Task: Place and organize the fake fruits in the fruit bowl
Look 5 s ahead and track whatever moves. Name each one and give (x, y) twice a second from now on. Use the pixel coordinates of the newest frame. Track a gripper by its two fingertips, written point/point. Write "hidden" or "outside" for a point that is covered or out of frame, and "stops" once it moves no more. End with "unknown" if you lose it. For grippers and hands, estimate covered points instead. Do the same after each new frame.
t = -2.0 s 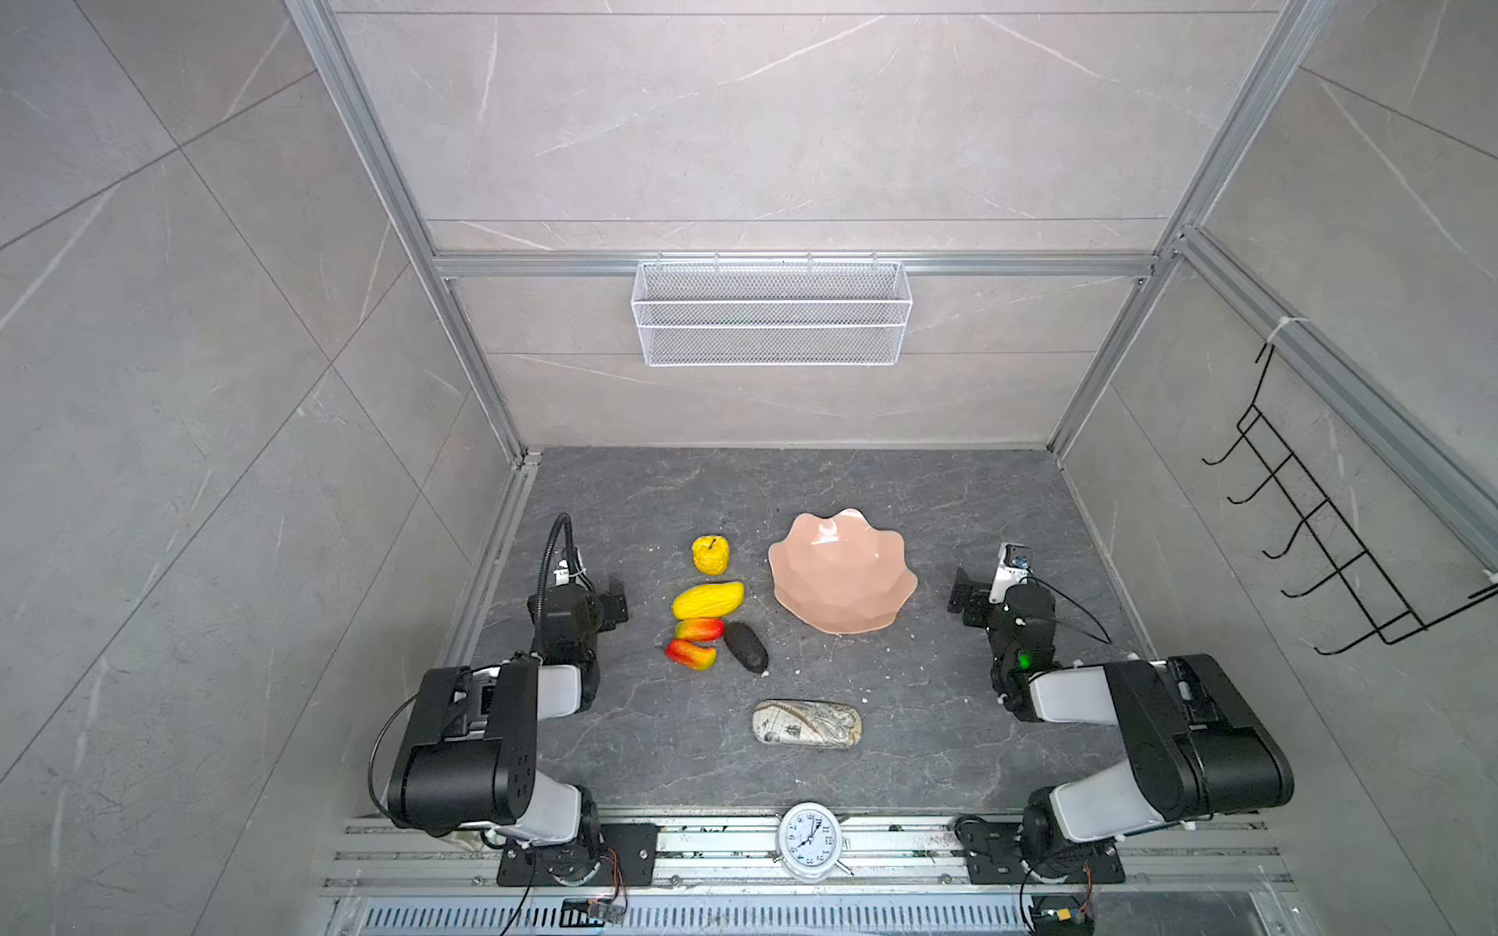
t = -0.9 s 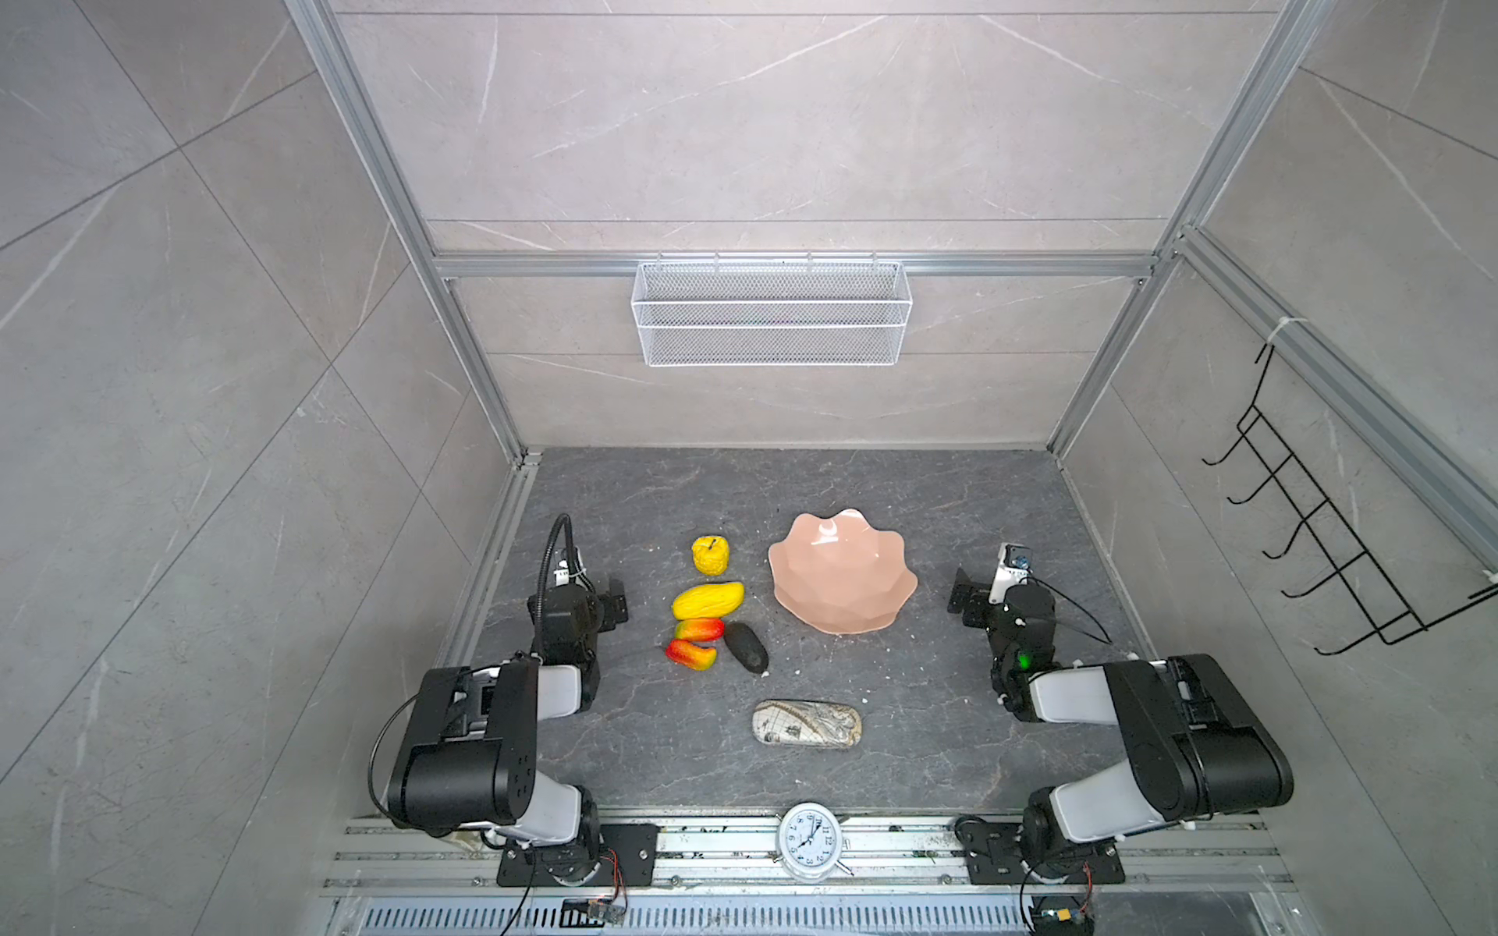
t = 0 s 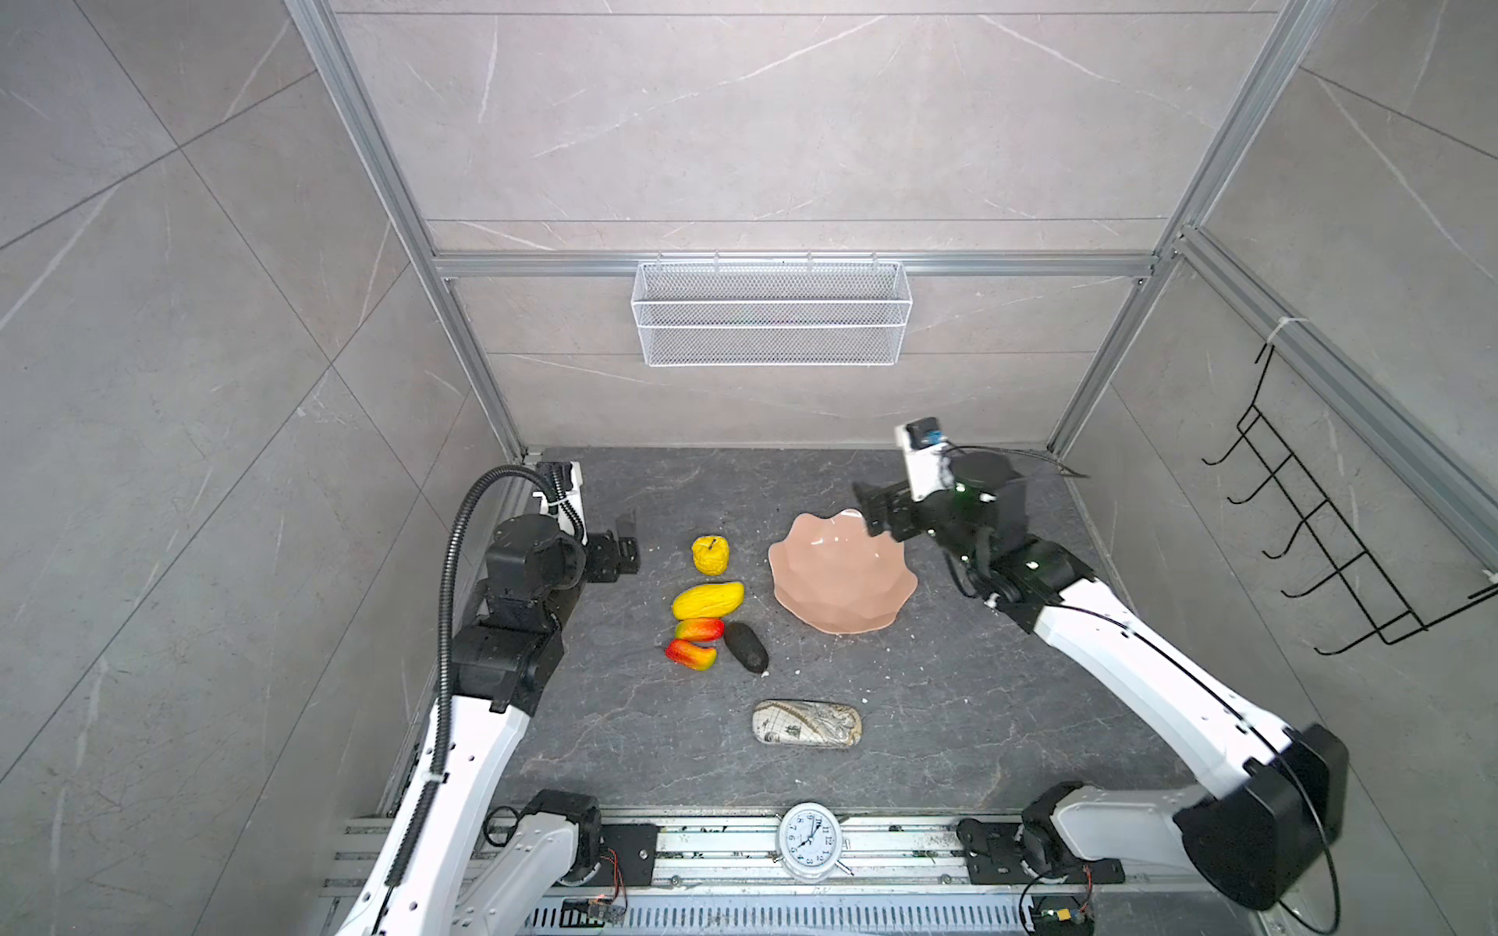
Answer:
dark avocado: (747, 646) (747, 646) (747, 646) (747, 646) (747, 644) (773, 578) (838, 554) (847, 565) (846, 568) (845, 569) hidden
left gripper: (625, 522)/(625, 522) (646, 615)/(646, 615) stops
right gripper: (864, 517)/(857, 487) (756, 648)/(730, 620) (750, 676)/(722, 646) (747, 672)/(724, 647) (751, 661)/(730, 642) (782, 603)/(761, 582) (832, 568)/(846, 552) (838, 577)/(856, 563) (836, 583)/(857, 564) (829, 573)/(845, 547) (759, 598)/(741, 568)

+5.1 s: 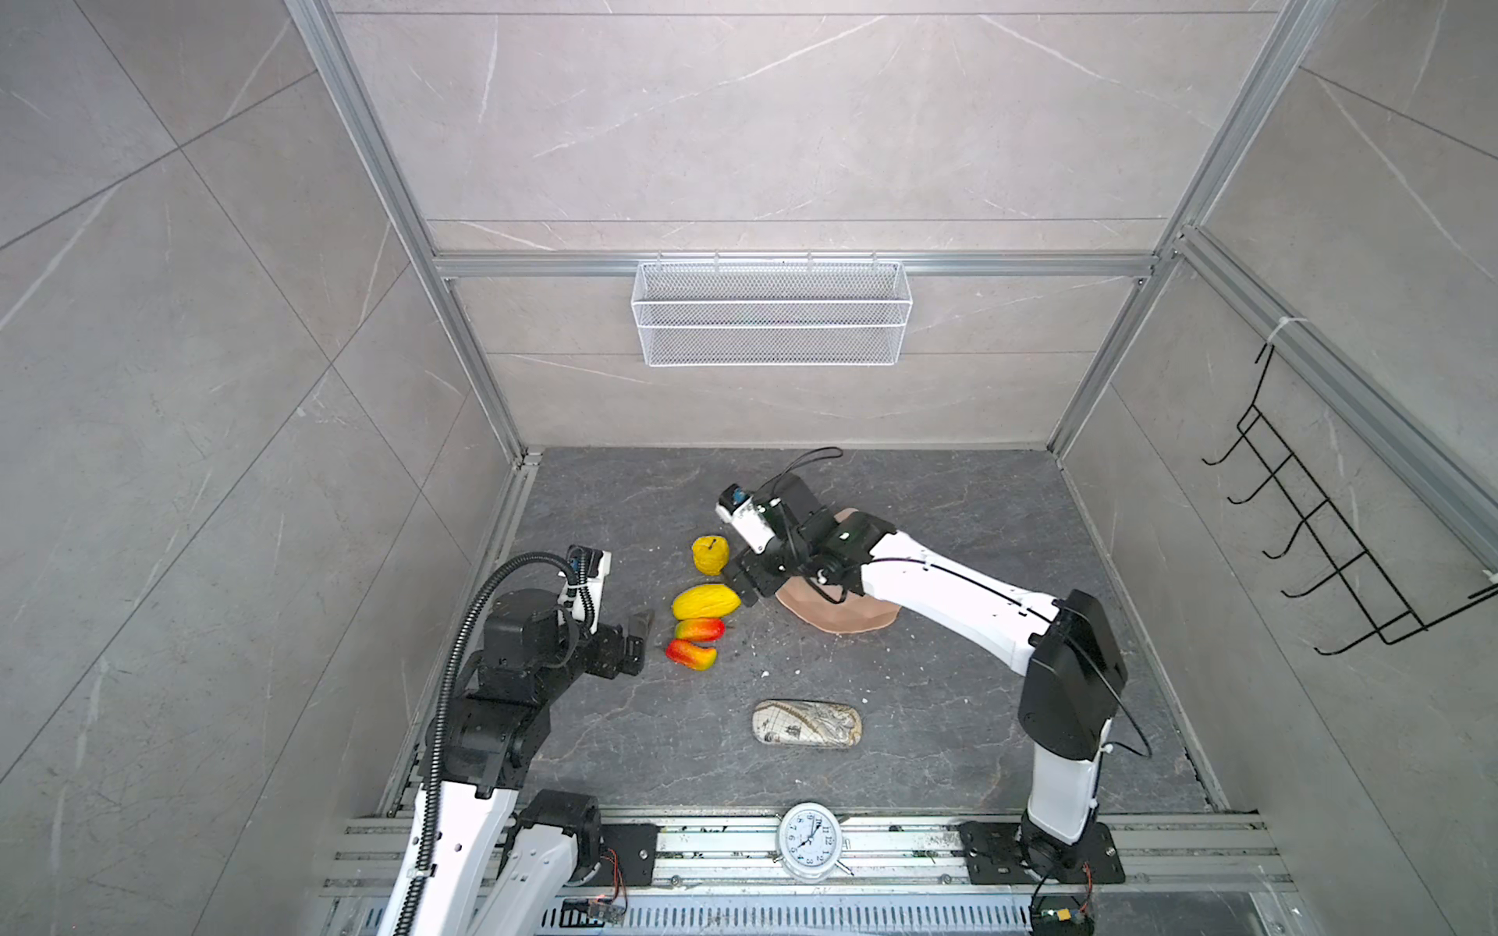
small red-yellow mango: (690, 655) (690, 655) (690, 655) (692, 650) (700, 624) (777, 584) (820, 578) (824, 583) (824, 583) hidden (824, 583)
right gripper: (747, 604)/(723, 573) (721, 640)/(701, 611) (697, 674)/(681, 646) (695, 665)/(685, 641) (707, 642)/(694, 617) (777, 603)/(774, 577) (810, 595)/(822, 571) (809, 596)/(825, 569) (798, 588)/(794, 551) (733, 623)/(711, 594) (714, 618)/(699, 585)

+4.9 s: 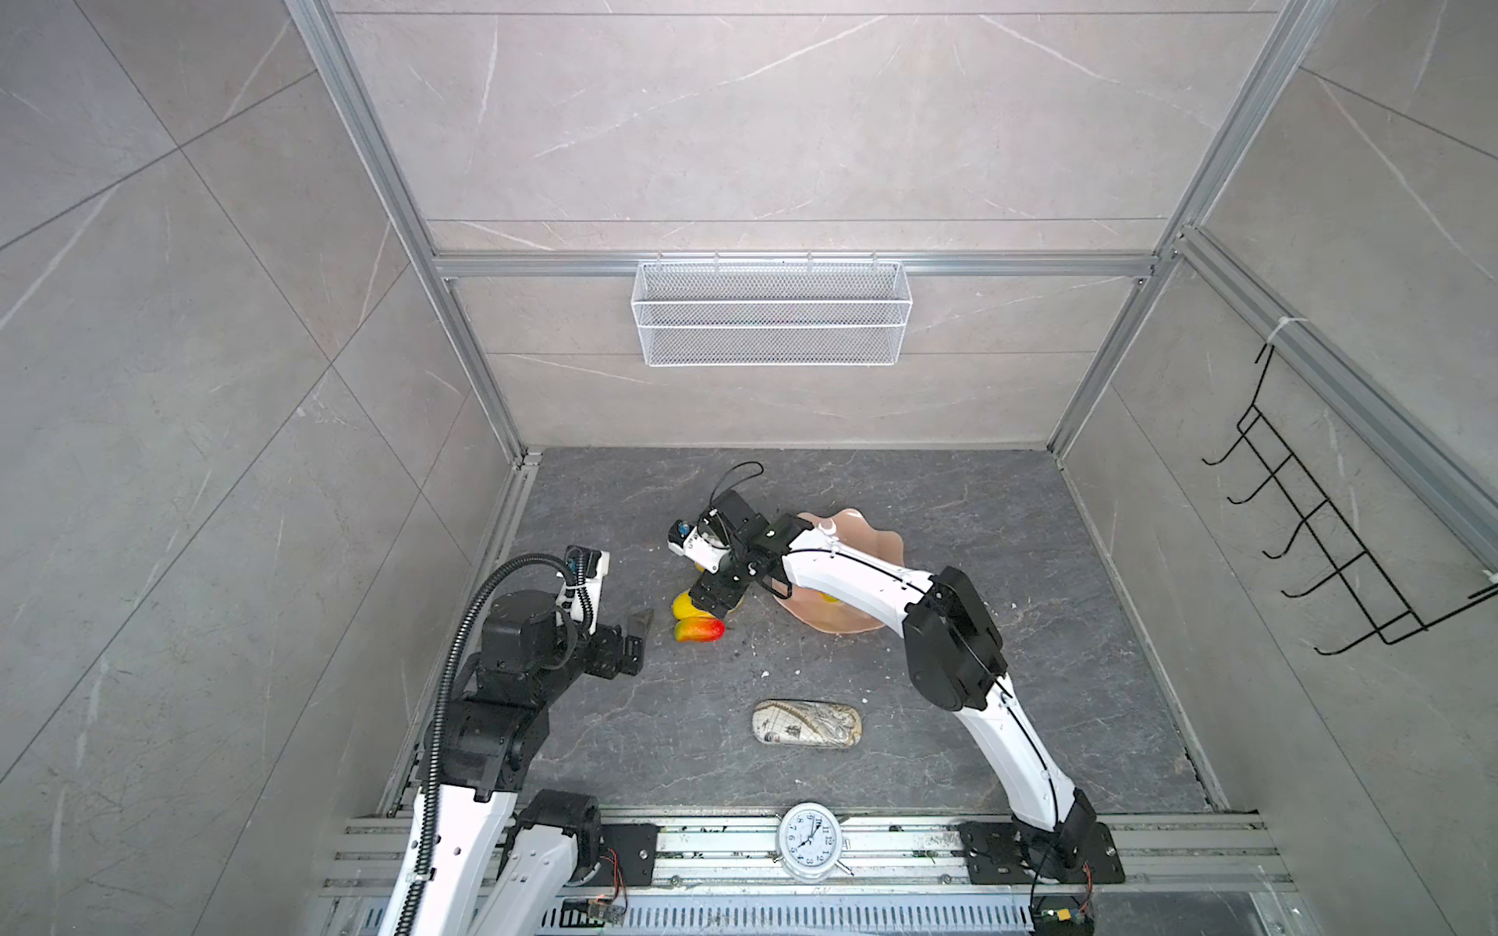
long yellow mango: (709, 601) (712, 601) (726, 599) (861, 534) (873, 545) (872, 551) (856, 564) (850, 566) (850, 566) hidden (850, 566)
right gripper: (714, 618)/(697, 585) (716, 618)/(705, 587) (733, 615)/(721, 587) (857, 550)/(878, 529) (864, 559)/(887, 541) (863, 565)/(886, 546) (849, 575)/(873, 556) (823, 568)/(848, 545) (750, 563)/(744, 534) (707, 564)/(694, 533) (703, 572)/(698, 537)

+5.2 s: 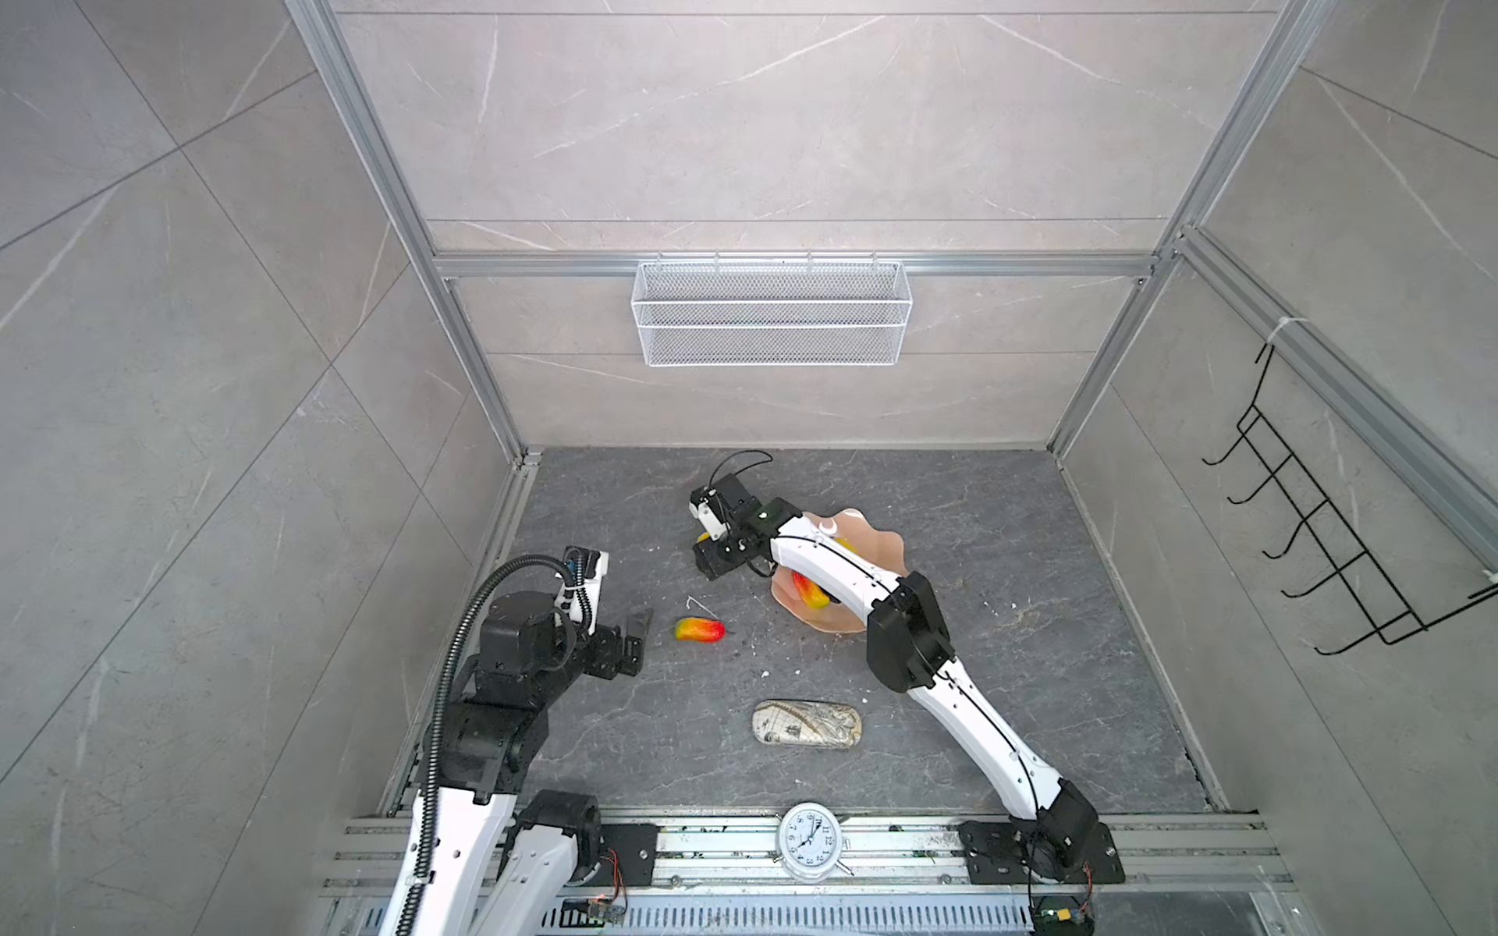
yellow apple: (712, 552) (723, 541) hidden hidden hidden (854, 599) (854, 599) (854, 601) (854, 601) hidden hidden
right gripper: (707, 576)/(705, 538) (719, 566)/(716, 529) (770, 583)/(781, 552) (822, 599)/(845, 576) (842, 613)/(870, 590) (838, 620)/(868, 599) (838, 622)/(868, 601) (831, 617)/(872, 594) (818, 617)/(839, 592) (744, 663)/(717, 631) (713, 662)/(692, 631)

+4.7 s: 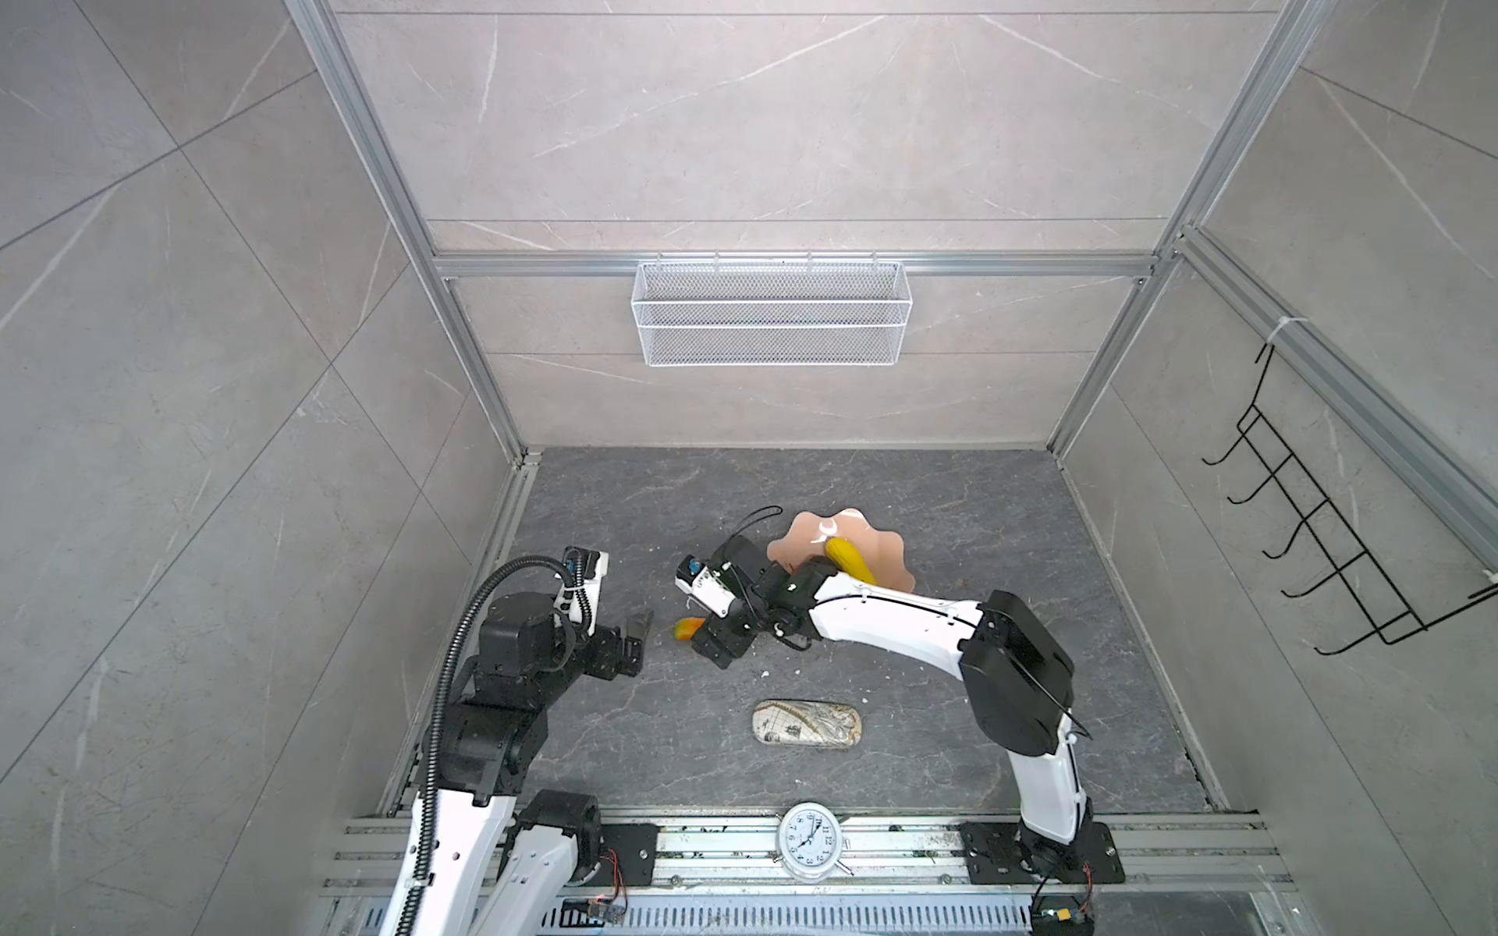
small red-yellow mango: (700, 629) (700, 629) (700, 632) (754, 582) (809, 532) (873, 538) (878, 543) (876, 556) stops
left gripper: (641, 613)/(641, 613) (641, 613)/(641, 613) (641, 613)/(641, 613) (641, 614)/(641, 614) (641, 615)/(641, 615) (641, 615)/(641, 615) (641, 613)/(641, 613) (641, 613)/(641, 613) (639, 600)/(639, 600) (637, 585)/(637, 585) (629, 568)/(629, 568)
right gripper: (721, 667)/(695, 634) (710, 659)/(690, 629) (705, 651)/(690, 622) (757, 601)/(753, 575) (809, 551)/(815, 527) (866, 552)/(884, 535) (868, 554)/(887, 540) (864, 561)/(889, 547) (897, 553)/(908, 528) (932, 543)/(927, 508) (961, 572)/(962, 566)

